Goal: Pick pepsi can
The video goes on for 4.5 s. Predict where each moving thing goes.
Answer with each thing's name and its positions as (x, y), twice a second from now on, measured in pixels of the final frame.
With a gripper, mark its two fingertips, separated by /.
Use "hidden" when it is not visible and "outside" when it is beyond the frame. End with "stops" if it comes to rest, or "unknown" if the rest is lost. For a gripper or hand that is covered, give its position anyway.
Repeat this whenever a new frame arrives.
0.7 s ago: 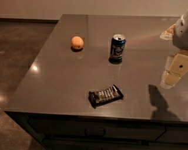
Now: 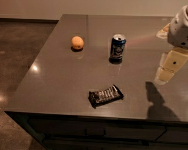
blue Pepsi can: (117, 48) (117, 48) (117, 48) (117, 48) (117, 48) (117, 48) (117, 48) (117, 47) (118, 44) (118, 42)
robot gripper: (159, 83)/(158, 35) (148, 75)/(149, 34) (137, 68)/(141, 33) (127, 62)/(133, 33) (121, 60)/(128, 33) (116, 58)/(123, 34) (114, 55)/(120, 37) (114, 51)/(118, 40) (115, 46)/(118, 39) (115, 44)/(118, 36)

